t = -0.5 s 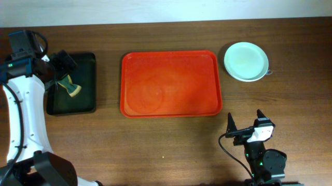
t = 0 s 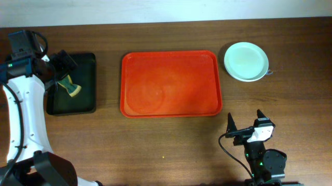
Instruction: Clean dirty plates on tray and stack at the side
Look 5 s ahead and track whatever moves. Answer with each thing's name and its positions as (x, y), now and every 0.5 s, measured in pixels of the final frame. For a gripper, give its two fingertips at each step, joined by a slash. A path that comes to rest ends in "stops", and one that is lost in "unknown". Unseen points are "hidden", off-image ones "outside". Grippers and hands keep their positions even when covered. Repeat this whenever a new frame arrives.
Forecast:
robot's left gripper: (51, 83)/(72, 65) (55, 76)/(82, 63) (74, 111)/(102, 106) (76, 118)/(103, 113) (82, 118)/(110, 117) (79, 119)/(107, 116) stops

